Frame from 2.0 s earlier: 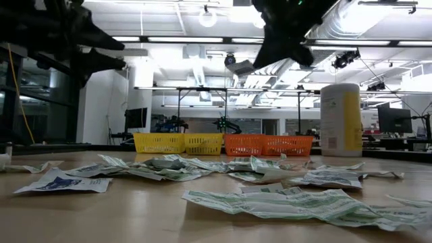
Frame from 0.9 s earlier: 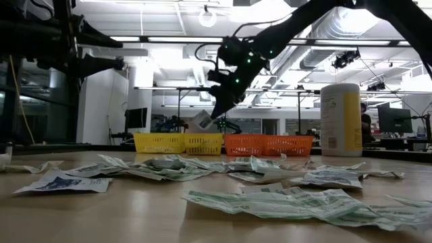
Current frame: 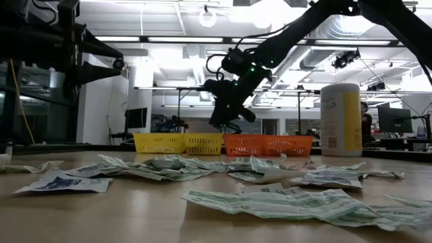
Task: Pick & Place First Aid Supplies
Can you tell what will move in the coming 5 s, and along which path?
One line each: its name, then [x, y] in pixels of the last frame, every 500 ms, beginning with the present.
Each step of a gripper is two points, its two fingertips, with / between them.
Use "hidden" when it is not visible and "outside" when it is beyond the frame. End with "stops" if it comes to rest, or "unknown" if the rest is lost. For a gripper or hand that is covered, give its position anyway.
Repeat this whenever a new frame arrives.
narrow wrapped bandage: [340, 167] [340, 167] [340, 167] [340, 167] [340, 167] [340, 167] [340, 167] [340, 167] [336, 167] [327, 163] [310, 143]
robot's left gripper: [121, 71]/[123, 55] [121, 72]/[122, 55] [120, 70]/[120, 53] [119, 70]/[118, 52] [119, 72]/[117, 54] [117, 75]/[116, 57] stops
robot's right gripper: [210, 122]/[213, 124] [229, 102]/[235, 106] [289, 104]/[296, 106] [327, 125]/[341, 130] [350, 143]/[369, 151] [357, 140]/[378, 149] [355, 158]/[378, 168] [349, 165]/[371, 174] [337, 167]/[356, 174] [347, 173]/[348, 174] [326, 149]/[326, 149]

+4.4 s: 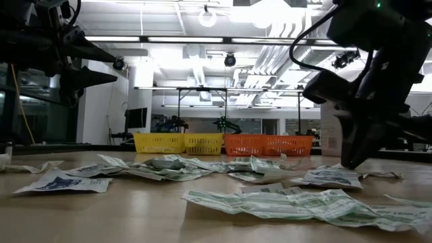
narrow wrapped bandage: [331, 167] [314, 147] [297, 128] [284, 115] [275, 113] hidden hidden hidden hidden hidden hidden
robot's right gripper: [346, 173]/[350, 174] [334, 160]/[334, 160] [315, 118]/[315, 118] [298, 108]/[298, 108] [290, 108]/[290, 108] [281, 123]/[281, 123] [280, 123]/[285, 125] [262, 106]/[267, 112] [269, 90]/[272, 100] [372, 100]/[361, 113] outside/[399, 130]

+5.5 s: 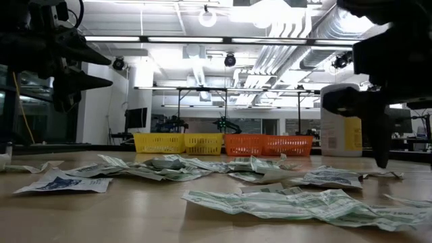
long white wrapped bandage: [368, 173] [369, 171] [366, 172] [304, 135] [281, 126] [276, 122] [273, 123] hidden hidden hidden hidden
robot's left gripper: [111, 82]/[110, 63] [111, 83]/[110, 64] [111, 82]/[110, 63] [111, 83]/[110, 64] [113, 84]/[113, 65] [116, 85]/[117, 68] [117, 86]/[119, 70] [117, 87]/[120, 70] [117, 87]/[120, 70] [117, 87]/[120, 70] [114, 90]/[116, 73]
robot's right gripper: outside/[385, 167] [425, 192]/[394, 187] [394, 180]/[393, 180] [319, 123]/[319, 123] [287, 117]/[287, 117] [285, 115]/[285, 115] [282, 118]/[282, 118] [284, 129]/[284, 129] [289, 134]/[287, 132] [287, 119]/[286, 114] [276, 101]/[282, 108]

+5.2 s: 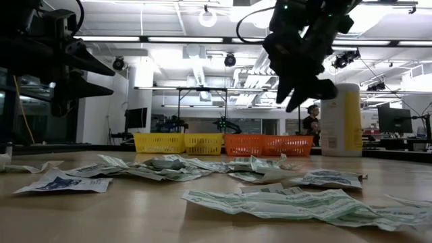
green-printed wrapped bandage: [266, 164] [266, 164] [266, 164] [266, 164] [266, 164] [265, 163] [263, 159] [265, 140] [271, 112] [277, 91] [284, 105]
green-printed wrapped bandage: [241, 164] [241, 164] [241, 164] [241, 164] [241, 164] [240, 162] [237, 157] [239, 158] [245, 162] [250, 166] [250, 166]
robot's right gripper: [278, 103]/[286, 110] [277, 111]/[295, 128] [276, 124]/[299, 148] [262, 145]/[288, 168] [266, 154]/[282, 167] [271, 158]/[280, 165] [272, 153]/[273, 154] [269, 112]/[269, 113] [283, 86]/[283, 86] [291, 90]/[291, 90] [294, 97]/[294, 97]

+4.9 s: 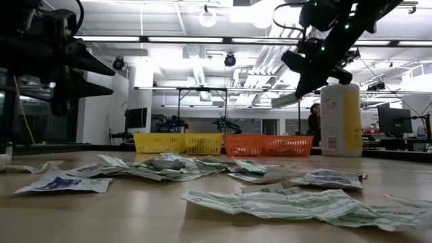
green-printed wrapped bandage: [286, 101] [278, 123] hidden hidden hidden hidden hidden hidden hidden hidden hidden
robot's left gripper: [113, 91]/[114, 74] [114, 92]/[117, 75] [114, 92]/[117, 75] [114, 93]/[117, 76] [114, 93]/[117, 76] [112, 94]/[114, 77] [107, 97]/[108, 80] [107, 98]/[108, 80] [106, 98]/[107, 80] [103, 101]/[104, 83] [102, 105]/[104, 87]
robot's right gripper: [296, 96]/[296, 96] [288, 118]/[288, 118] [285, 130]/[287, 130] [282, 117]/[288, 118] [278, 78]/[283, 83] [269, 58]/[274, 65] [282, 61]/[287, 70] [318, 72]/[320, 84] [304, 118]/[295, 122] [306, 141]/[289, 140] [297, 147]/[280, 144]

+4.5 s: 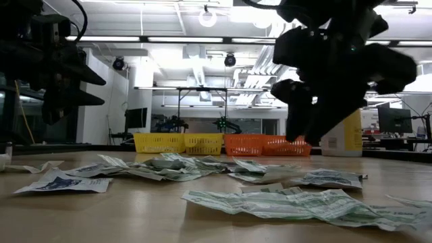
small pale wrapped bandage: [282, 167] [282, 168] [282, 168] [278, 155] [273, 138] [269, 121] [278, 123] hidden hidden hidden hidden
robot's left gripper: [103, 101]/[104, 83] [102, 105]/[104, 87] [103, 104]/[104, 88] [103, 104]/[104, 88] [103, 104]/[105, 87] [105, 104]/[108, 87] [110, 103]/[116, 87] stops
robot's right gripper: [306, 141]/[289, 140] [297, 147]/[280, 144] [304, 176]/[289, 173] [301, 179]/[301, 179] [278, 138]/[278, 138] [272, 117]/[272, 117] [281, 111]/[281, 111] [288, 132]/[288, 132] [279, 130]/[286, 132] [270, 109]/[276, 113] [284, 103]/[286, 110]

